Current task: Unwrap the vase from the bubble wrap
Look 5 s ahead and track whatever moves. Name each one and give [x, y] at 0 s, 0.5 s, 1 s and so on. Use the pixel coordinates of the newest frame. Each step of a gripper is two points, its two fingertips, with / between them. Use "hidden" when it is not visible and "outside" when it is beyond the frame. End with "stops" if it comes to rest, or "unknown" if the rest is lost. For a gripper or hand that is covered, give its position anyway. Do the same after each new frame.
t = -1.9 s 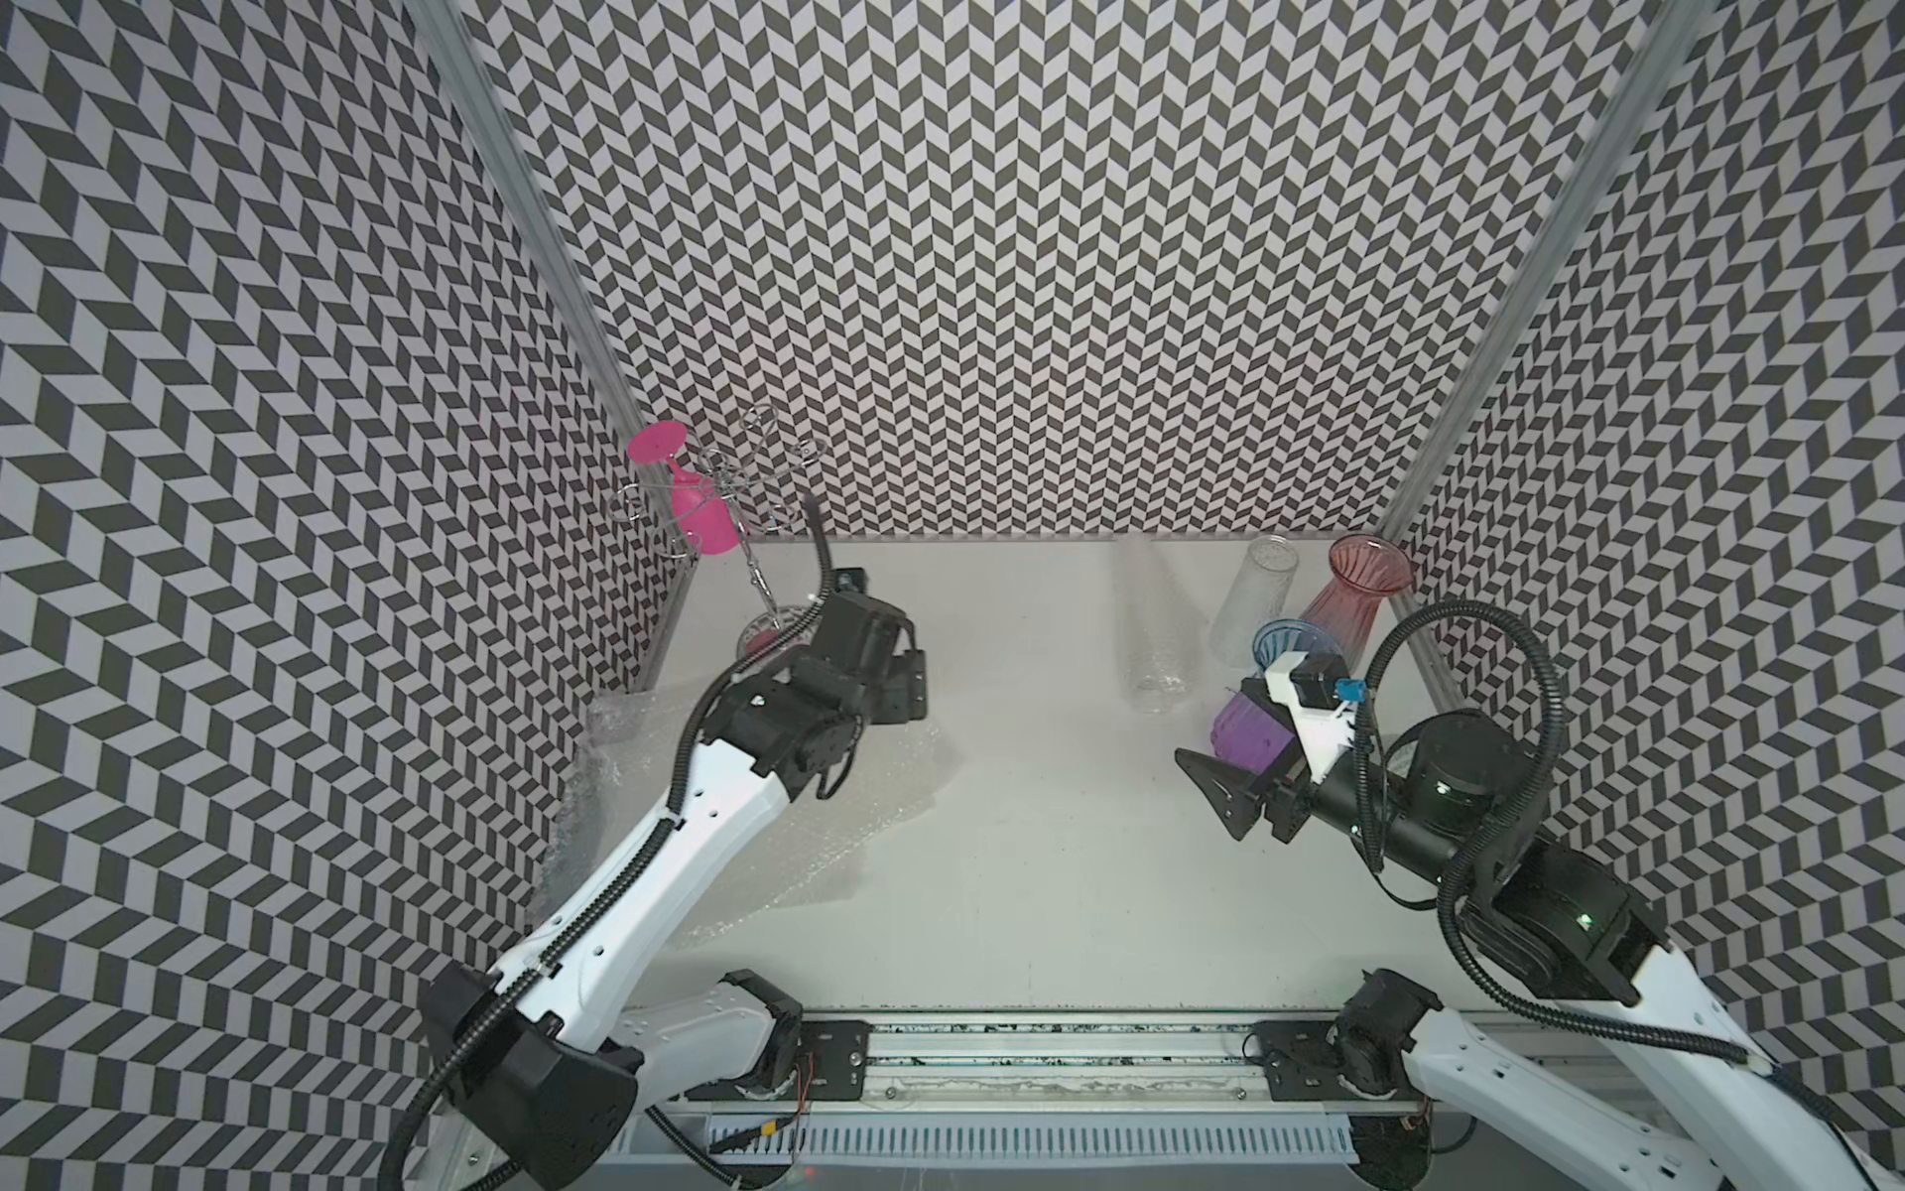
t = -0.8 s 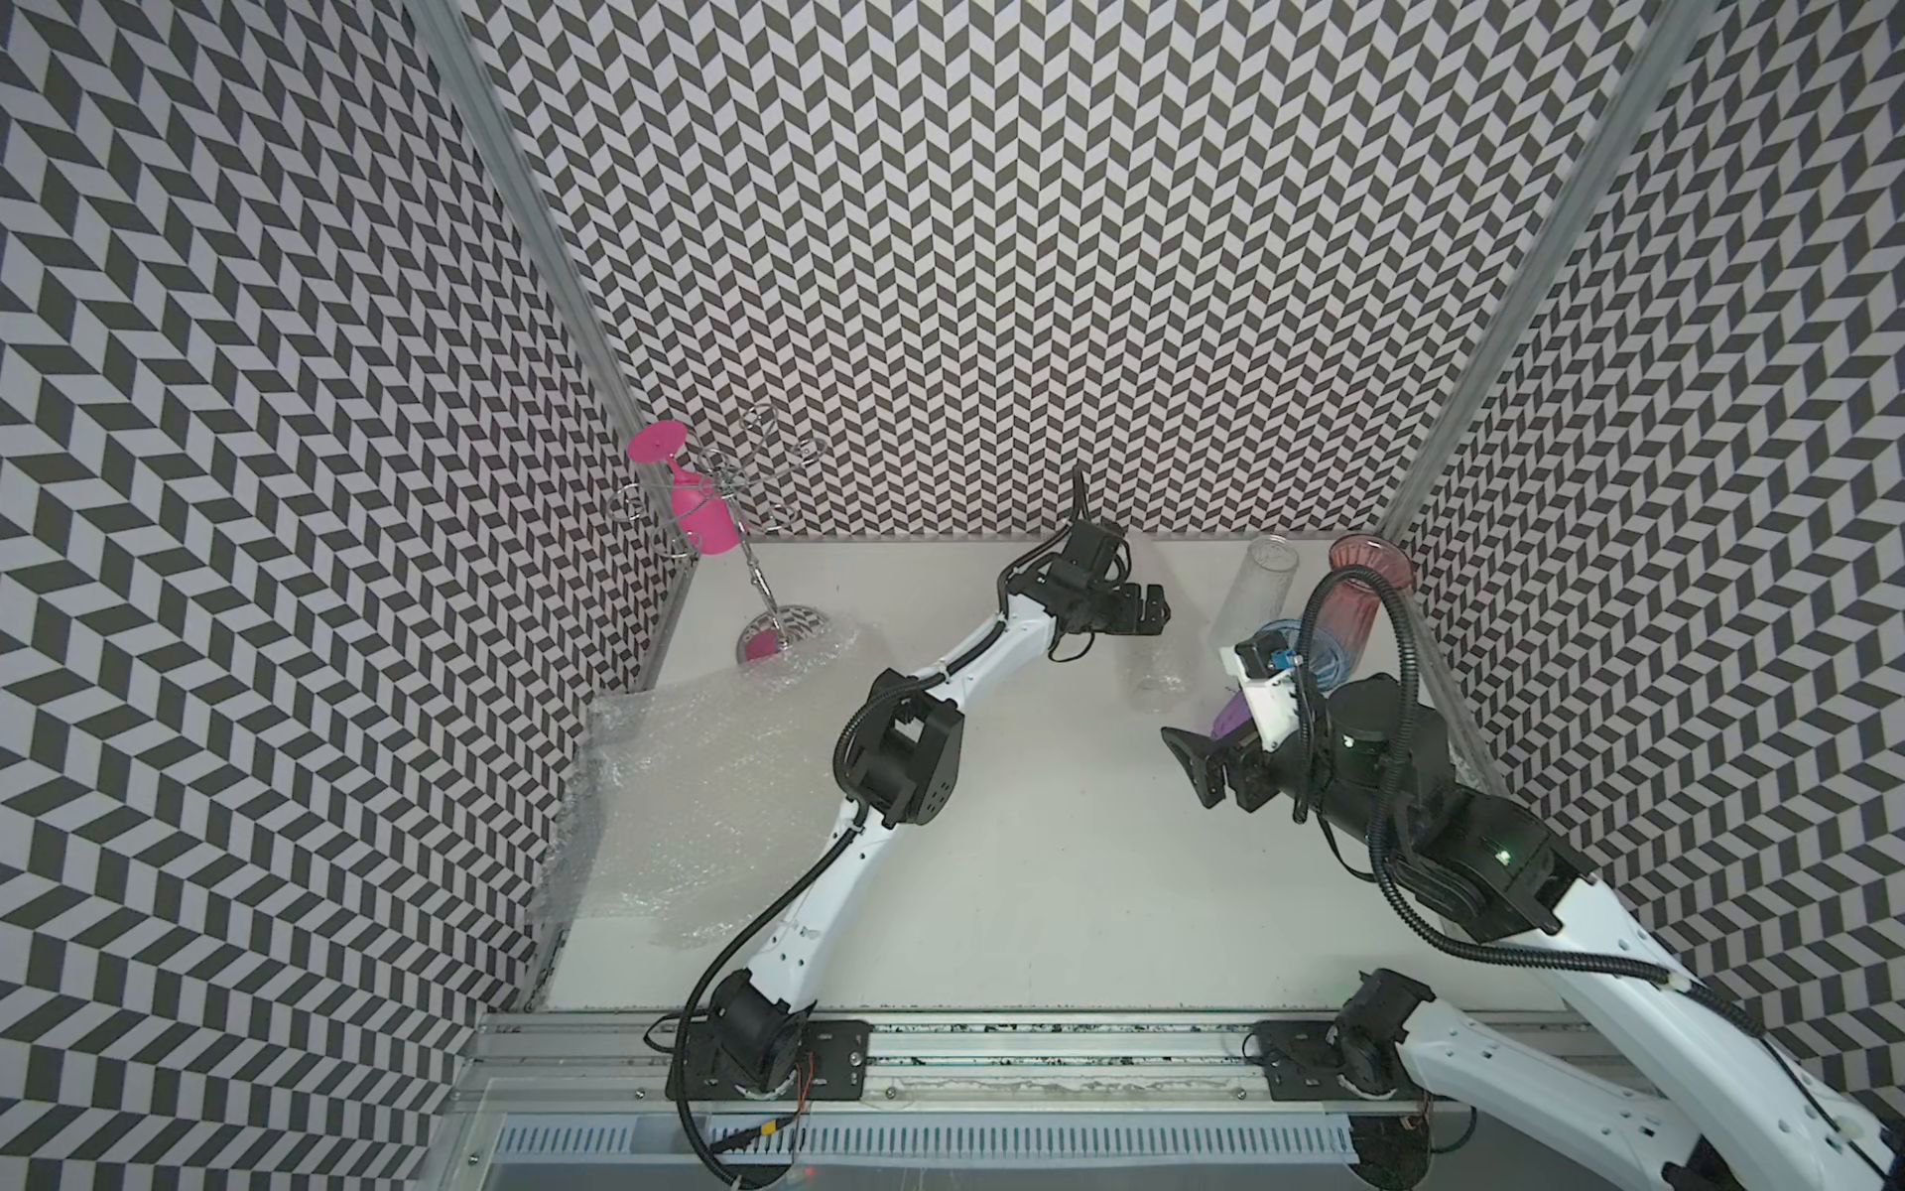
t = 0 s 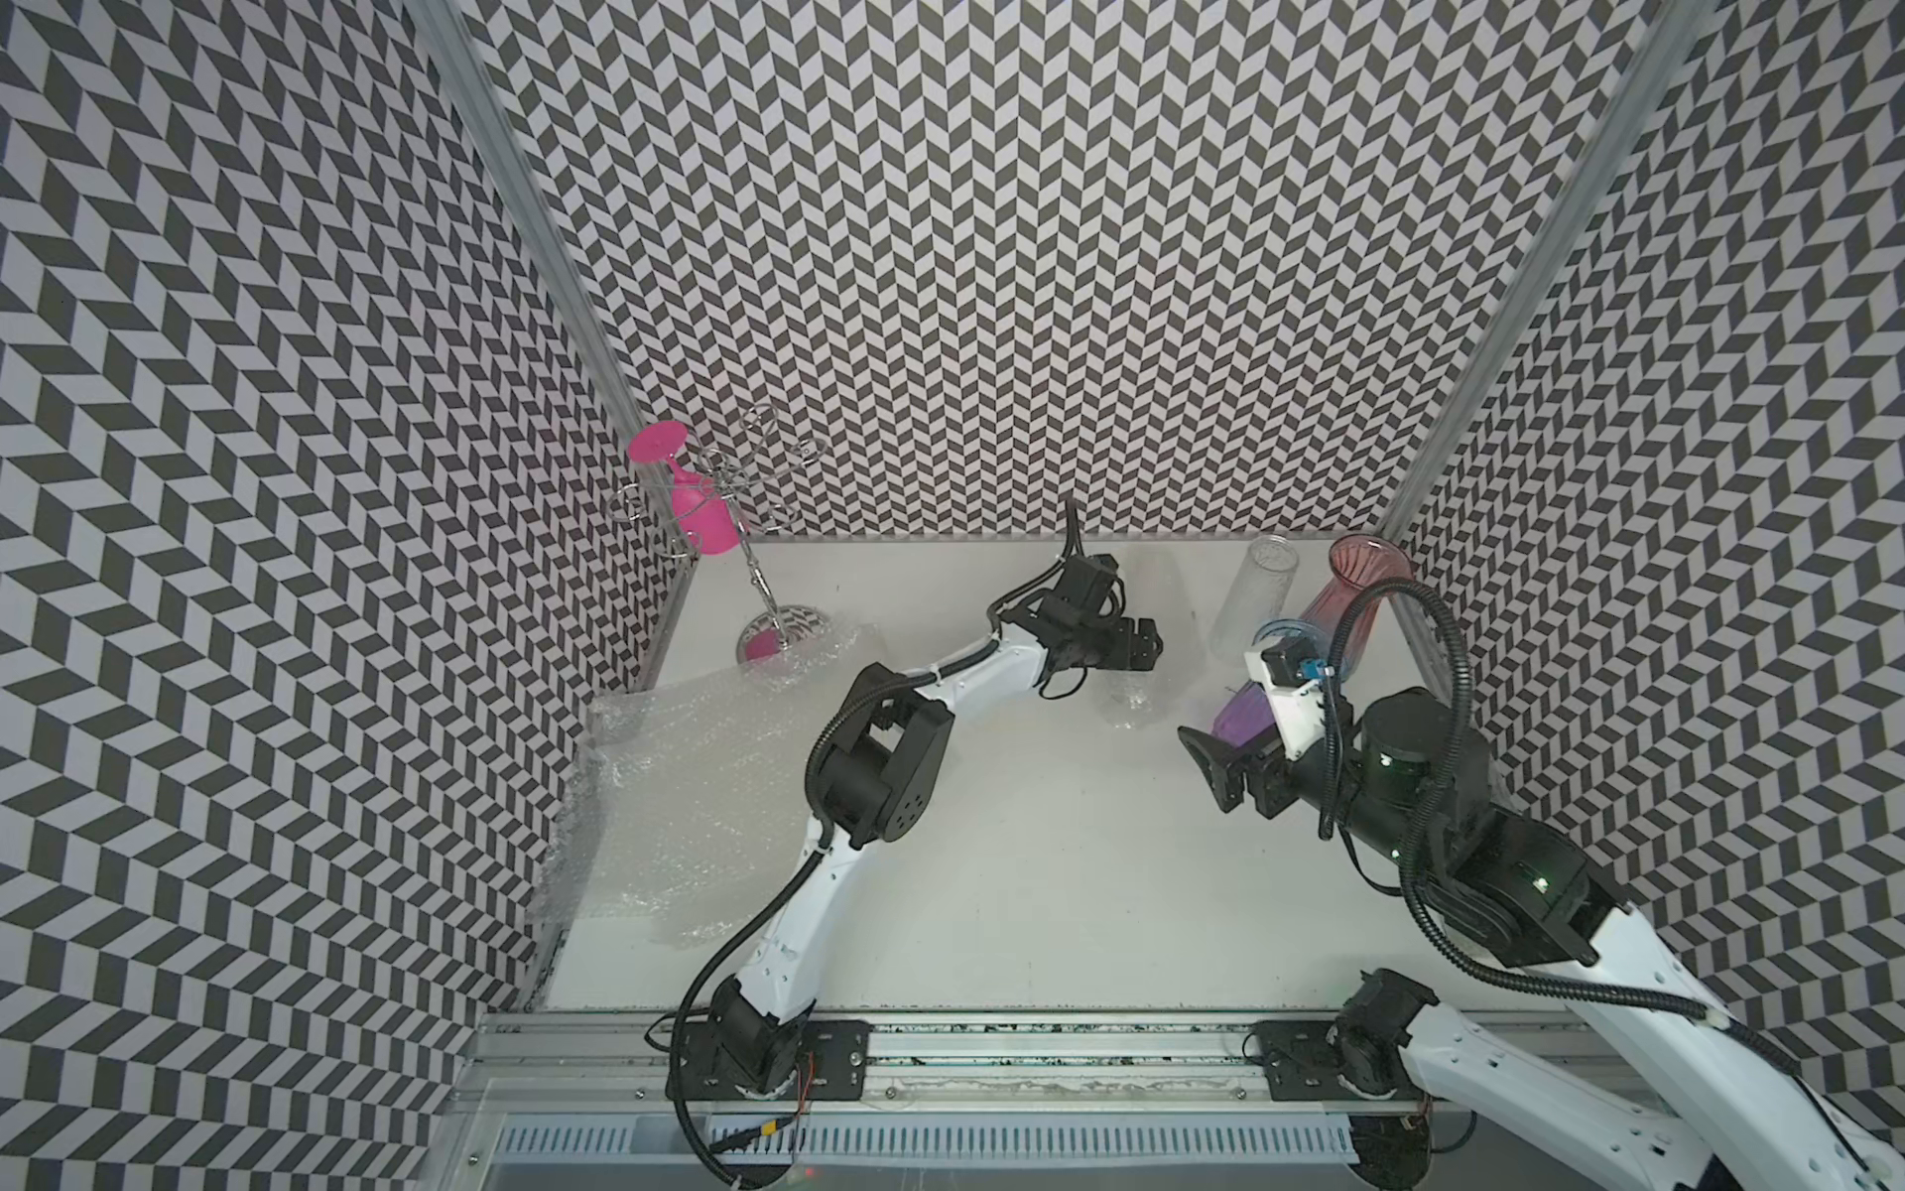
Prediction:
bubble-wrapped vase: [1143, 640] [1107, 700] [1100, 762] [1072, 774] [1049, 748] [1026, 727] [1021, 724] [1021, 724] [1016, 724] [1041, 742] [1054, 747]
robot's left gripper: [1106, 646]/[1162, 648] [1060, 729]/[1118, 731] [1038, 814]/[1111, 823] [1034, 746]/[1107, 774] [1018, 744]/[1077, 774] [967, 719]/[1034, 733] [975, 707]/[1047, 732] [981, 724]/[1045, 753] [984, 724]/[1031, 728] [1011, 759]/[1049, 744] [1029, 737]/[1097, 746]
robot's right gripper: [1181, 730]/[1257, 680] [1222, 745]/[1299, 692] [1216, 768]/[1287, 712] [1176, 745]/[1245, 710] [1180, 770]/[1253, 768] [1133, 772]/[1203, 759] [1109, 785]/[1172, 760] [1119, 792]/[1180, 767] [1123, 793]/[1185, 769] [1107, 825]/[1165, 802] [1101, 844]/[1155, 822]

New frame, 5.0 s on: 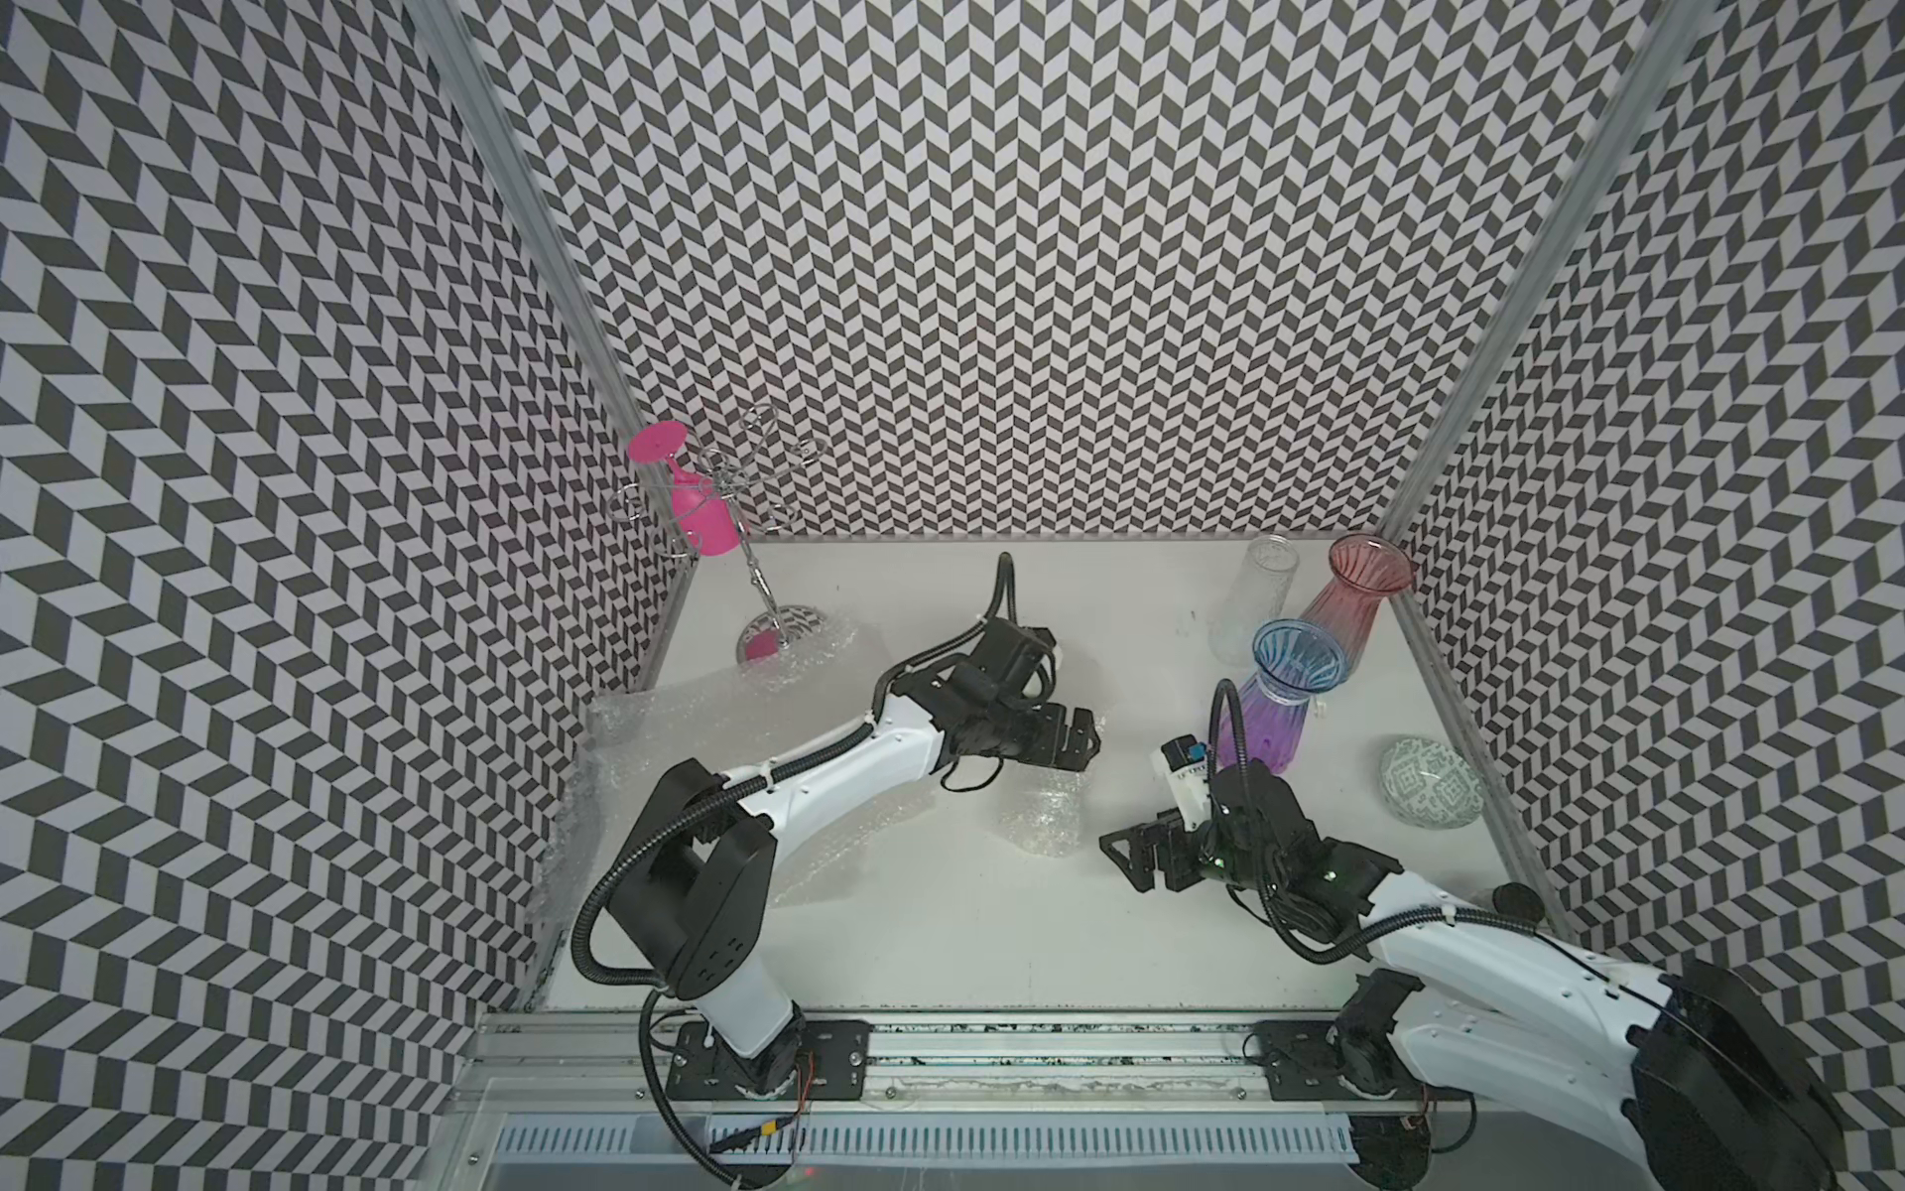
bubble-wrapped vase: [1054, 747] [1056, 748] [1042, 752] [1048, 771] [1052, 781] [1056, 783] stops
robot's left gripper: [1029, 737]/[1097, 746] [1027, 754]/[1096, 778] [1012, 772]/[1063, 775] [1027, 800]/[1074, 791] [1024, 807]/[1070, 797] [1004, 795]/[1069, 791] [1004, 835]/[1057, 860] [1022, 869]/[1059, 891] [1034, 865]/[1054, 876] [1032, 843]/[1033, 843] [1018, 834]/[1020, 835]
robot's right gripper: [1101, 844]/[1155, 822] [1118, 852]/[1171, 832] [1115, 860]/[1168, 839] [1077, 874]/[1123, 846] [1076, 859]/[1084, 854] [1083, 851]/[1084, 850] [1095, 855]/[1096, 854] stops

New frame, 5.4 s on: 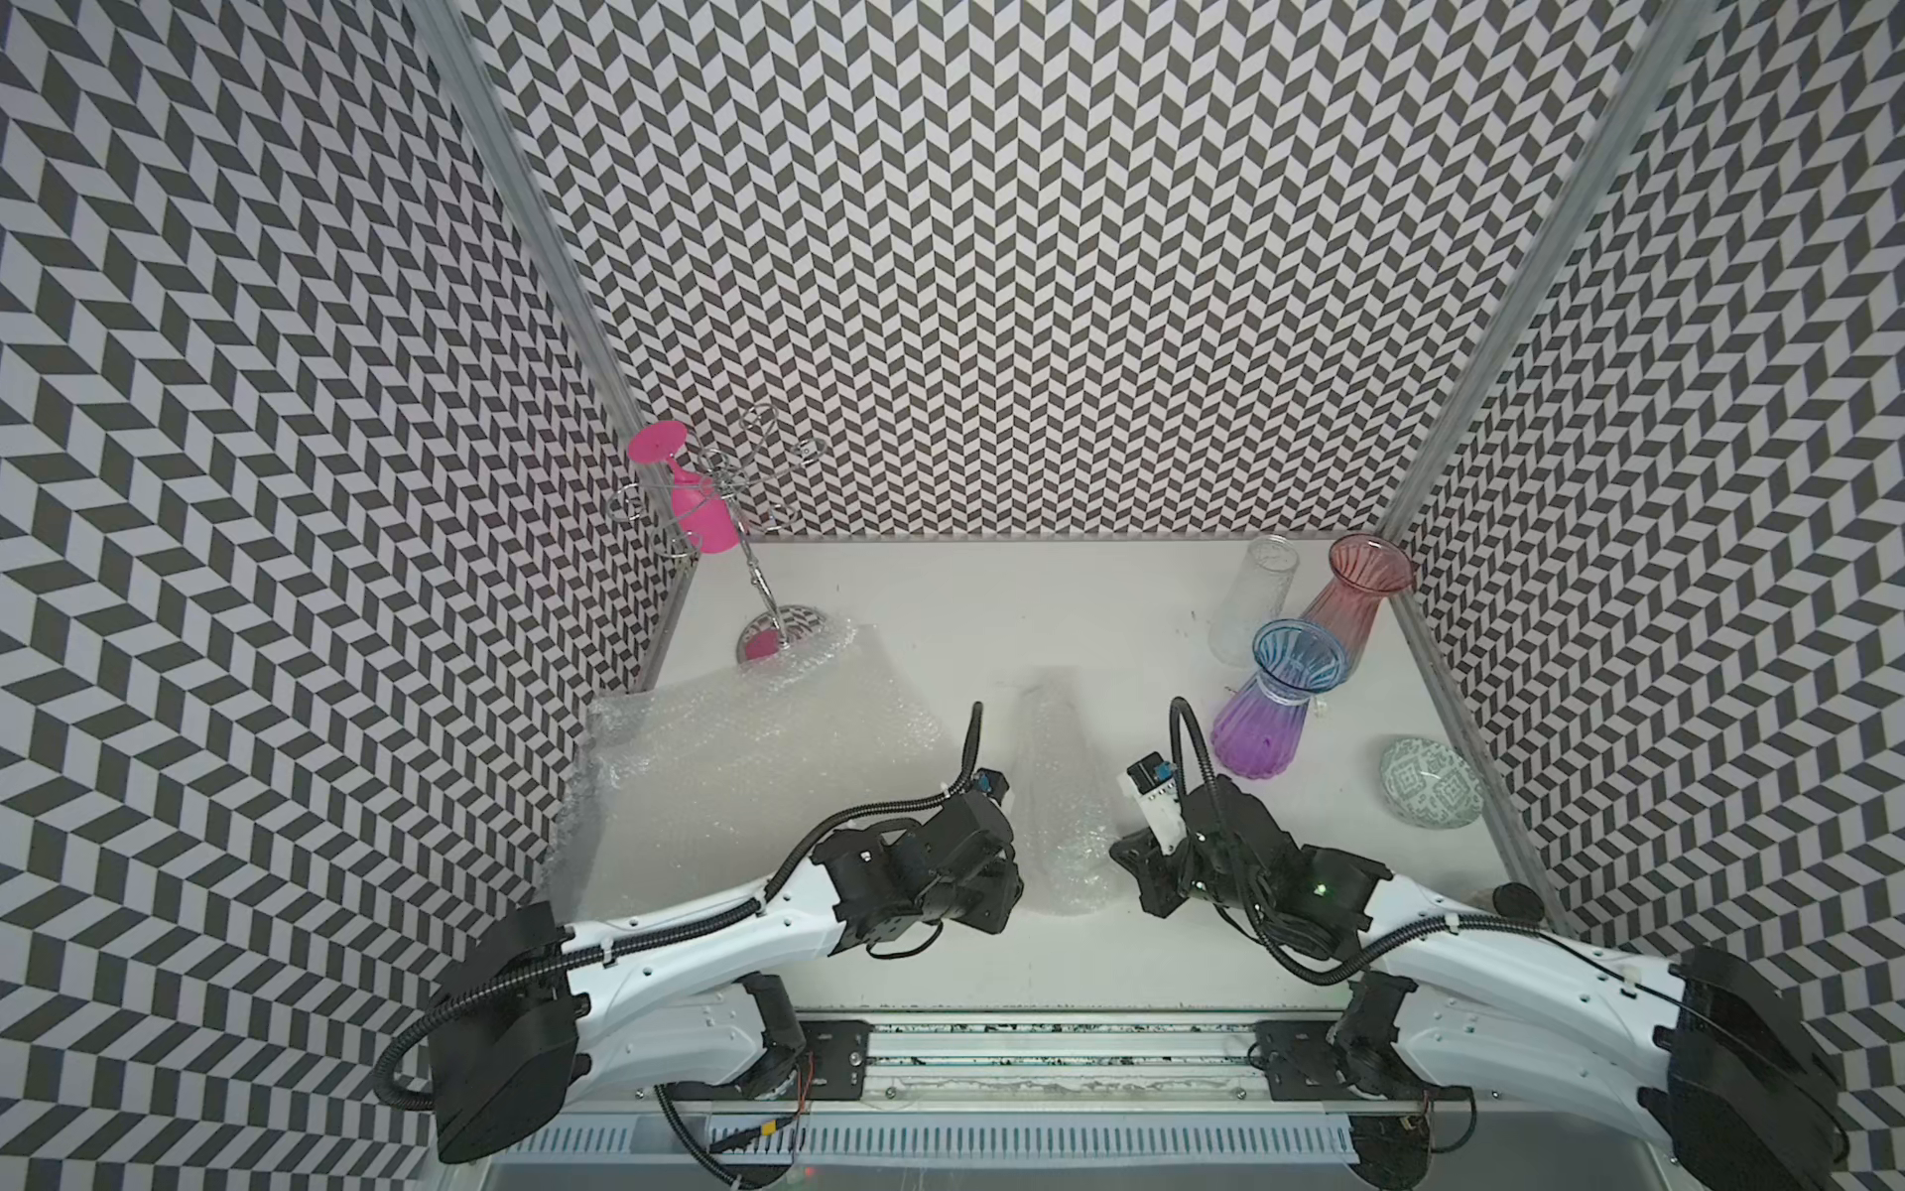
bubble-wrapped vase: [1066, 792] [1072, 794] [1087, 793] [1109, 785] [1116, 778] [1107, 784] [1096, 811] [1089, 829] [1079, 837] [1061, 845] [1054, 849]
robot's left gripper: [990, 878]/[1020, 888] [982, 772]/[1035, 780] [1009, 707]/[1066, 712] [1028, 715]/[1082, 725] [1044, 692]/[1096, 704] [1022, 727]/[1074, 735] [1018, 744]/[1072, 751] [1016, 792]/[1053, 797] [995, 817]/[1018, 820] [980, 833]/[1003, 834] [968, 790]/[1015, 793]
robot's right gripper: [1110, 852]/[1112, 851] [1104, 830]/[1124, 817] [1085, 803]/[1122, 782] [1089, 782]/[1126, 767] [1081, 799]/[1113, 785] [1081, 804]/[1083, 803] [1056, 850]/[1058, 849] [1035, 867]/[1043, 858] [1046, 813]/[1066, 796] [1040, 823]/[1065, 808] [1028, 822]/[1051, 807]

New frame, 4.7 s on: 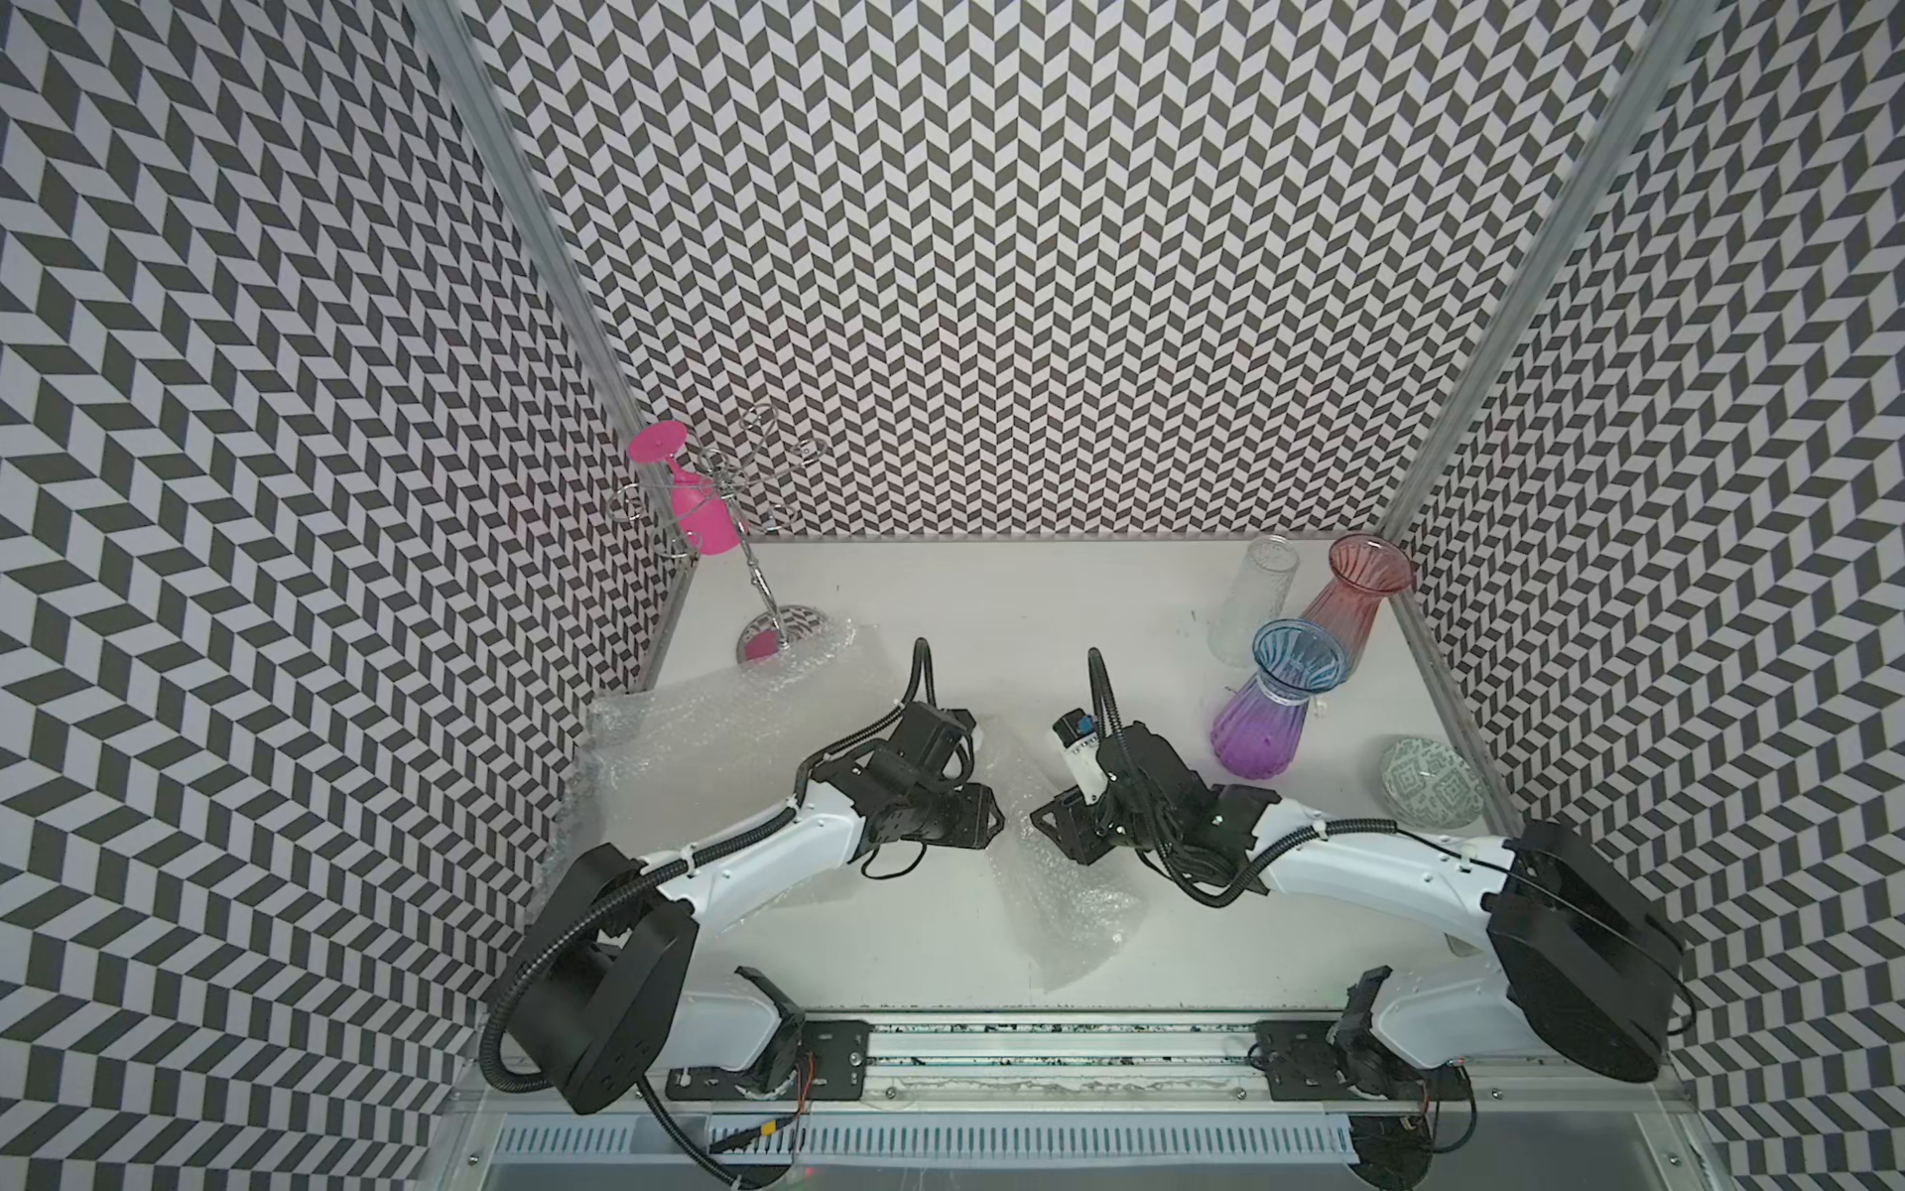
robot's left gripper: [974, 821]/[1003, 824] [976, 771]/[1020, 774] [970, 771]/[996, 773] [948, 779]/[974, 780] [957, 786]/[961, 786] [937, 790]/[946, 789] [939, 792]/[983, 791] [938, 822]/[967, 821] [949, 813]/[951, 813] [942, 797]/[944, 797] [944, 787]/[945, 787]

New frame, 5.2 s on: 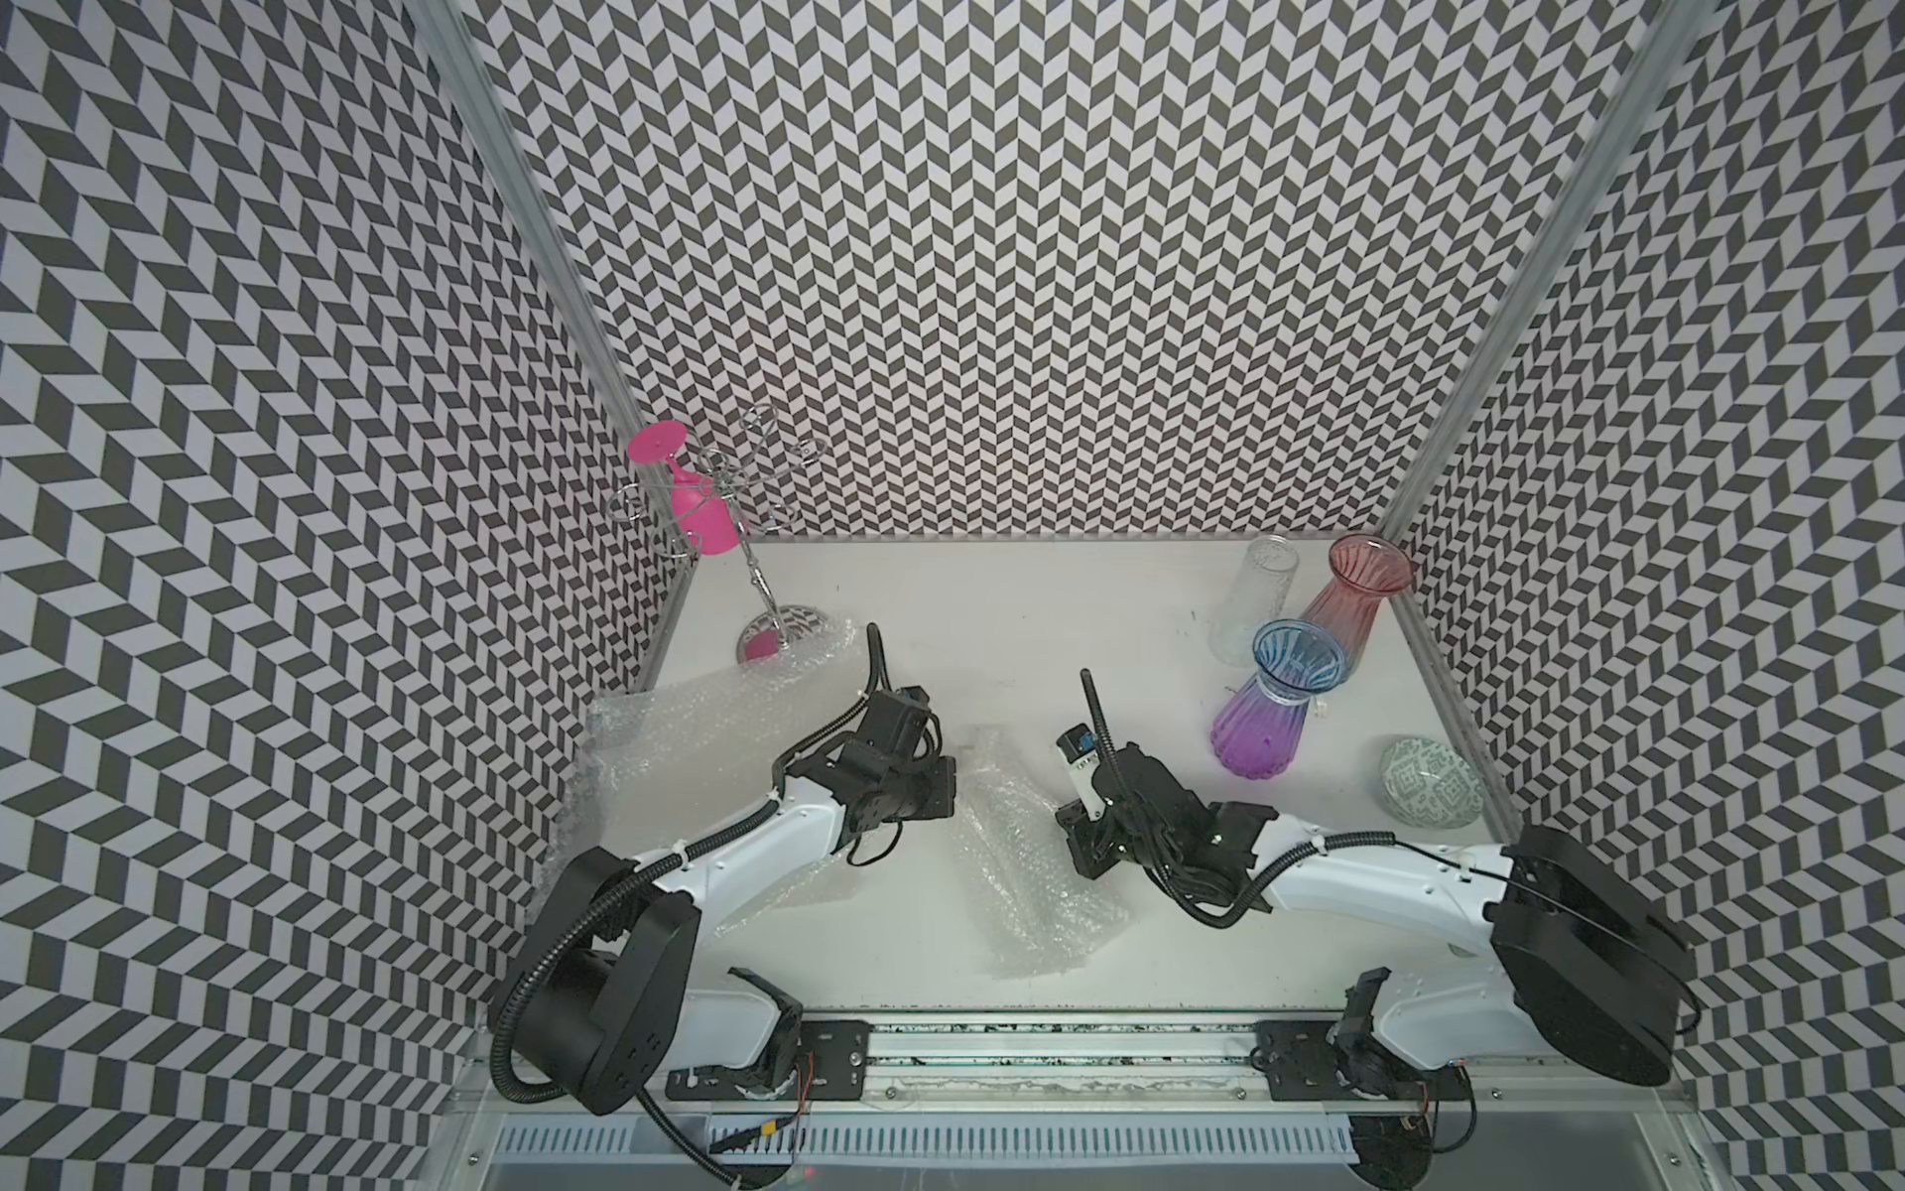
robot's left gripper: [943, 786]/[944, 786] [948, 773]/[949, 773] [956, 775]/[958, 775] [959, 781]/[960, 781] [945, 776]/[964, 777] [948, 761]/[966, 764] [954, 753]/[956, 754] [949, 746]/[951, 746] [941, 749]/[942, 749] [945, 738]/[946, 738] [962, 755]/[964, 755]
robot's right gripper: [1061, 817]/[1062, 816] [1024, 833]/[1065, 802] [1012, 808]/[1050, 785] [998, 804]/[1018, 790] [1004, 793]/[1006, 792] [1006, 793]/[1007, 792] [1000, 796]/[1002, 795] [1003, 795]/[1005, 793] [1010, 793]/[1012, 791] [1019, 788]/[1021, 786] [1025, 807]/[1027, 806]

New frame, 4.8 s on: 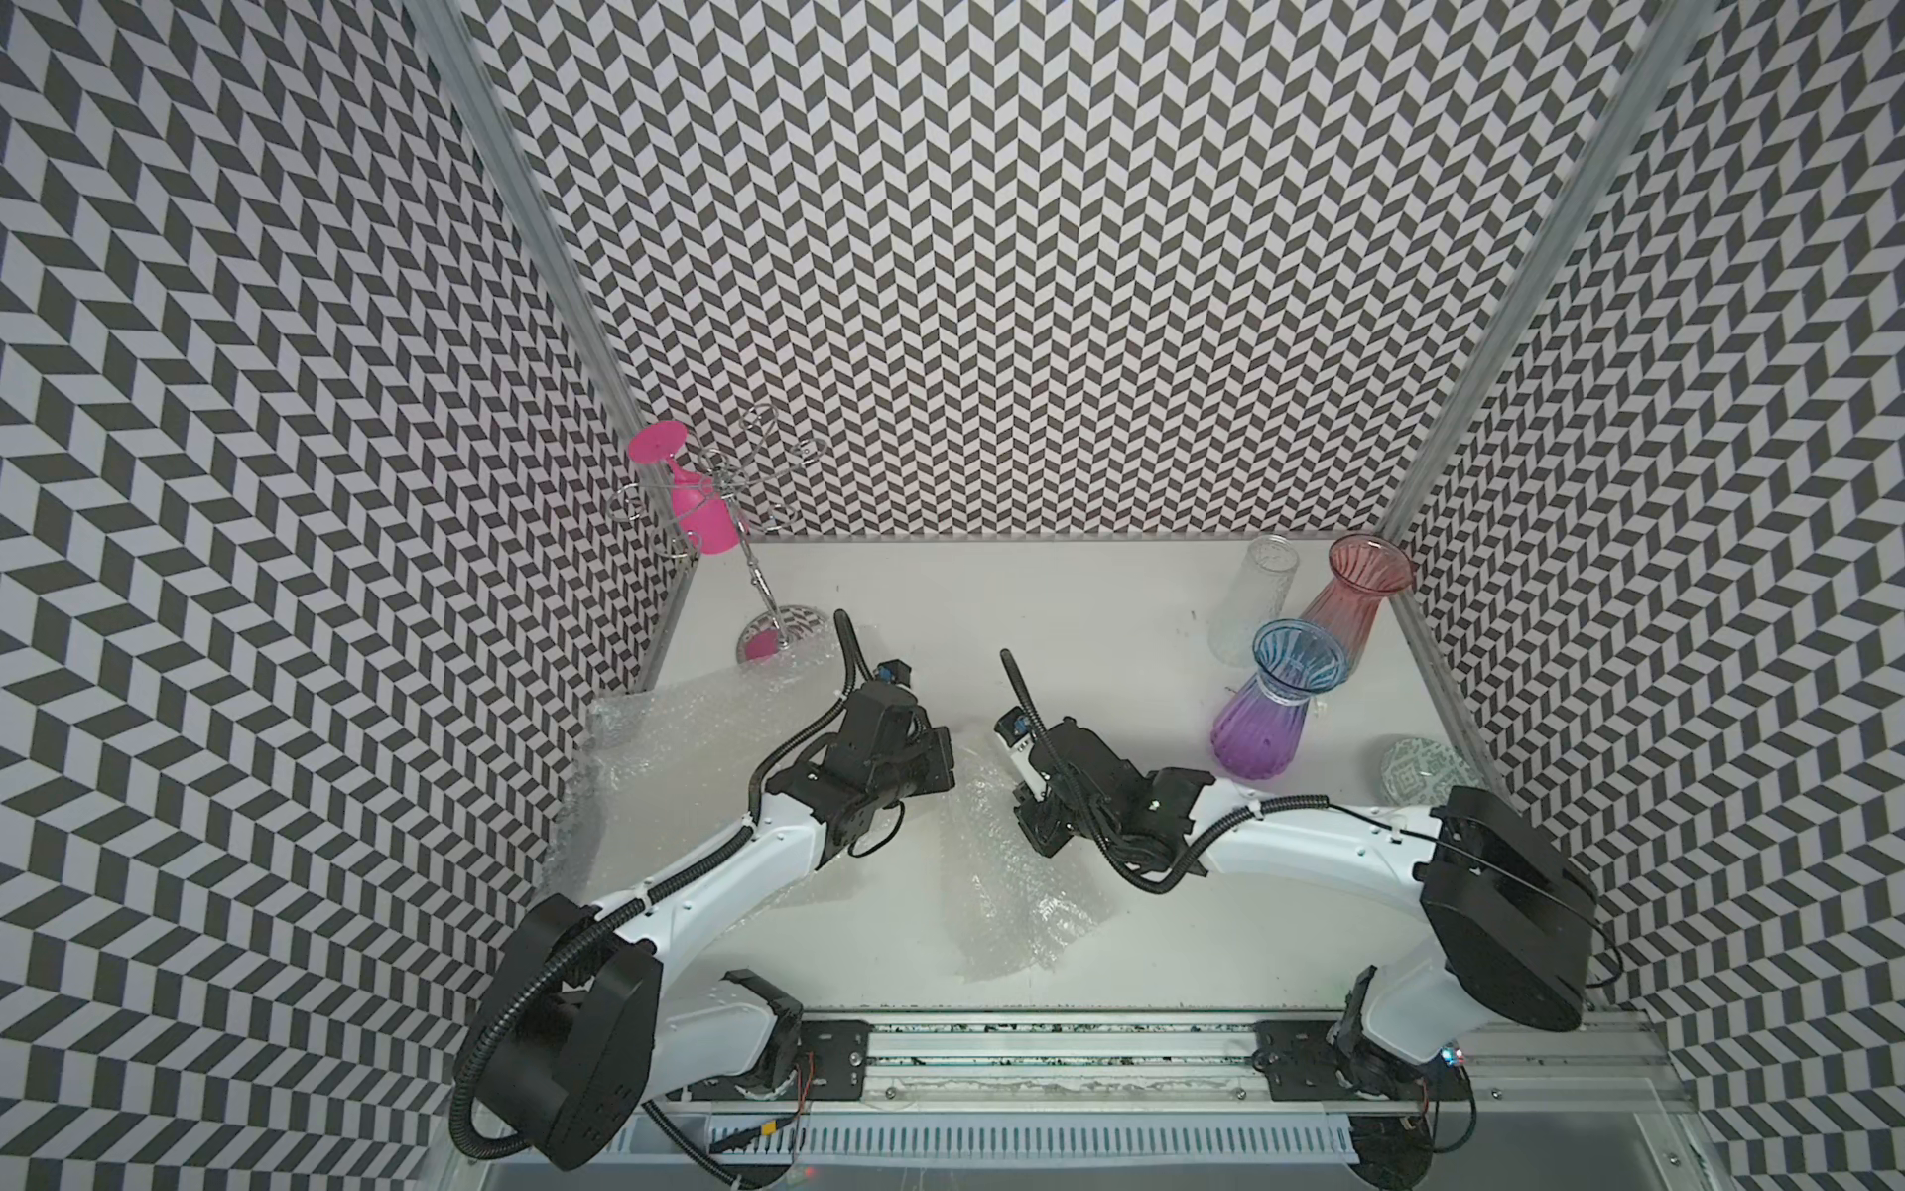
robot's left gripper: [945, 747]/[946, 746] [954, 752]/[955, 752] [935, 740]/[936, 739] [925, 742]/[926, 741] [943, 730]/[982, 734] [963, 749]/[1003, 763] [979, 744]/[1007, 755] [972, 749]/[1003, 762] [992, 756]/[996, 757] [995, 729]/[996, 728] [963, 730]/[965, 730]
robot's right gripper: [1020, 793]/[1022, 791] [1022, 809]/[1023, 807] [1023, 813]/[1025, 811] [1034, 813]/[1036, 811] stops

